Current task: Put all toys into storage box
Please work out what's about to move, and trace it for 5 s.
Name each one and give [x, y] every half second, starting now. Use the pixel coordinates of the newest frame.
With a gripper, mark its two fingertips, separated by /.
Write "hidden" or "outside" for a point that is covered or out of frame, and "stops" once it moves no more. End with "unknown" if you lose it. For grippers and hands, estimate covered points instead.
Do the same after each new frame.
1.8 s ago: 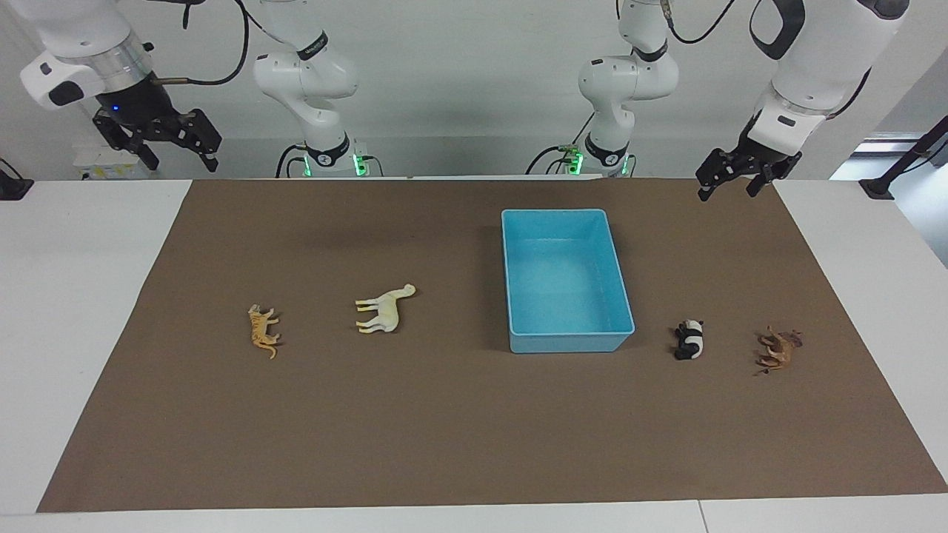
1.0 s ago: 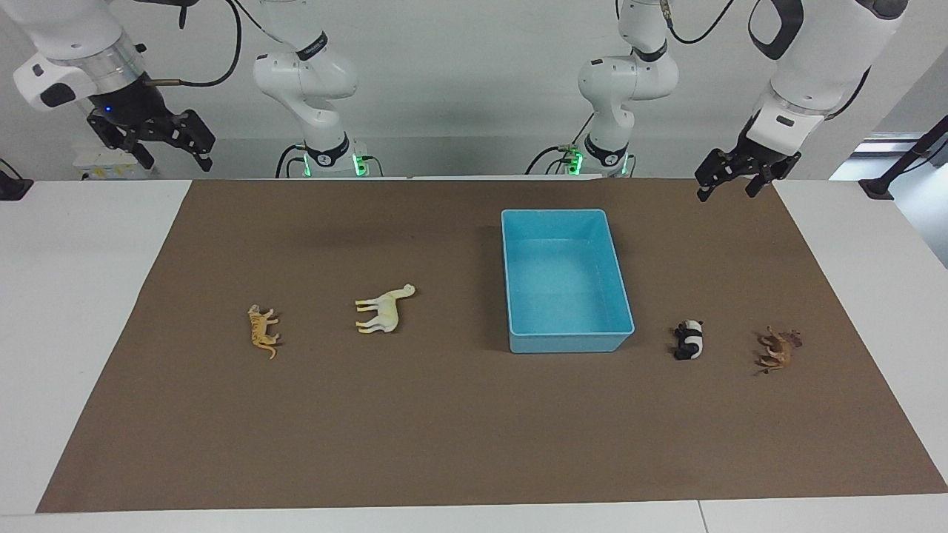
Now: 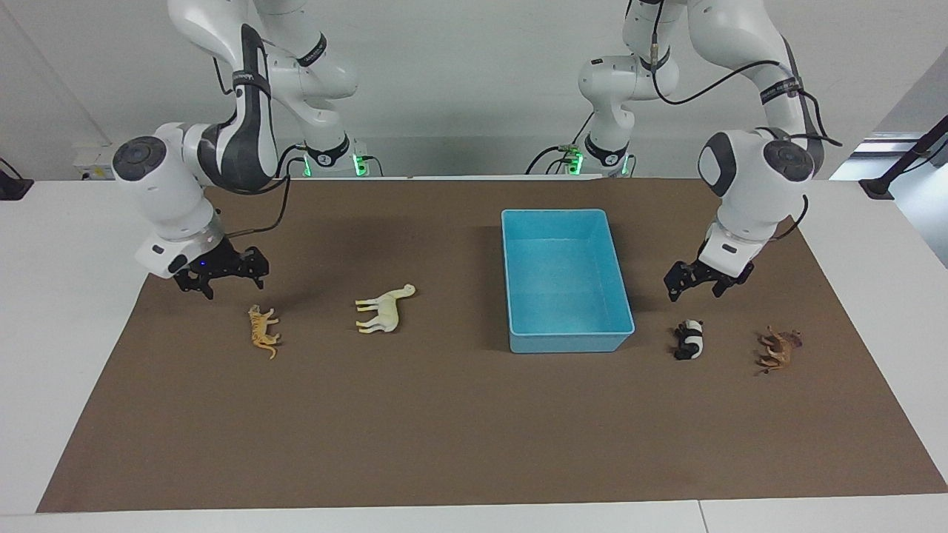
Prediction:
orange toy tiger: [264, 329] [264, 329] [264, 330] [268, 329] [311, 311] [458, 265] [569, 255] [566, 272] [563, 289] stops
black and white toy panda: [689, 339] [689, 339] [689, 339] [690, 340] [690, 341] [698, 341] [724, 331] [635, 310] [545, 290] [526, 274] [526, 274]
robot's left gripper: [676, 301]/[717, 296] [676, 329]/[717, 324] [675, 338]/[715, 333] [682, 346]/[722, 341] [677, 348]/[713, 342] [687, 348]/[706, 345] [713, 337]/[733, 334] [683, 299]/[705, 296] [560, 269]/[589, 264] [622, 273]/[668, 267] [749, 308]/[794, 305]
robot's right gripper: [216, 304]/[262, 294] [237, 343]/[280, 329] [244, 340]/[278, 327] [257, 332]/[271, 328] [341, 296]/[358, 294] [532, 237]/[549, 237] [559, 254]/[578, 256] [476, 243]/[520, 254] [361, 296]/[406, 300] [358, 316]/[400, 315] [365, 324]/[406, 323]

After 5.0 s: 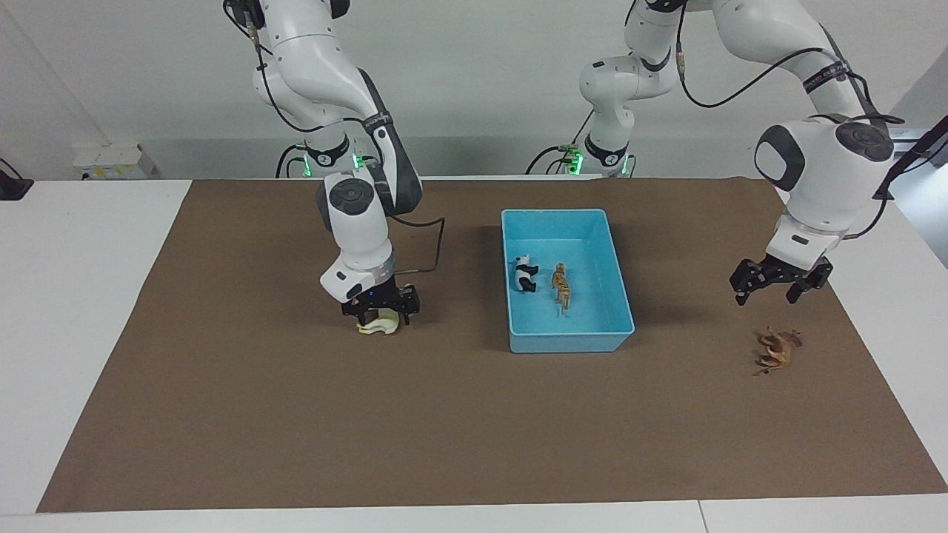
orange toy tiger: [561, 287] [561, 287] [561, 287] [561, 287] [561, 287] [561, 287] [552, 297] [544, 305] stops
cream toy llama: [384, 312] [384, 311] [384, 311] [389, 295] [487, 254] [554, 256] [570, 287] [579, 309] stops
brown toy lion: [776, 349] [776, 349] [776, 349] [776, 349] [776, 349] [776, 349] [778, 350] [786, 351] [766, 338] [675, 302] [566, 268]
robot's left gripper: [747, 306]/[793, 303] [786, 322]/[818, 307] [817, 342]/[838, 320] [829, 353]/[823, 322] [832, 353]/[808, 320] [820, 361]/[790, 329] [809, 362]/[781, 332] [800, 358]/[787, 344] [812, 358]/[800, 342] [700, 317]/[706, 301] [568, 282]/[585, 274]
robot's right gripper: [365, 324]/[406, 323] [374, 316]/[414, 319] [371, 322]/[404, 324] [376, 318]/[397, 319] [501, 248]/[525, 250] [555, 274]/[578, 276] [526, 257]/[564, 270] [359, 272]/[404, 281] [204, 297]/[259, 295] [166, 242]/[225, 238] [154, 181]/[212, 177]

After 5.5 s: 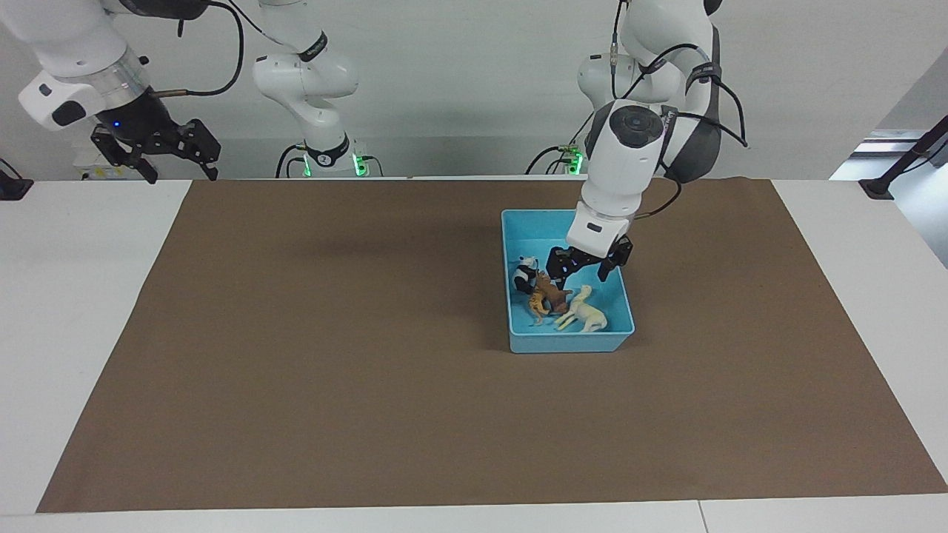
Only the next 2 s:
robot's left gripper: [566, 289]/[607, 280] [704, 265]/[749, 257] [736, 214]/[780, 204] [745, 211]/[789, 200] [737, 210]/[781, 201]

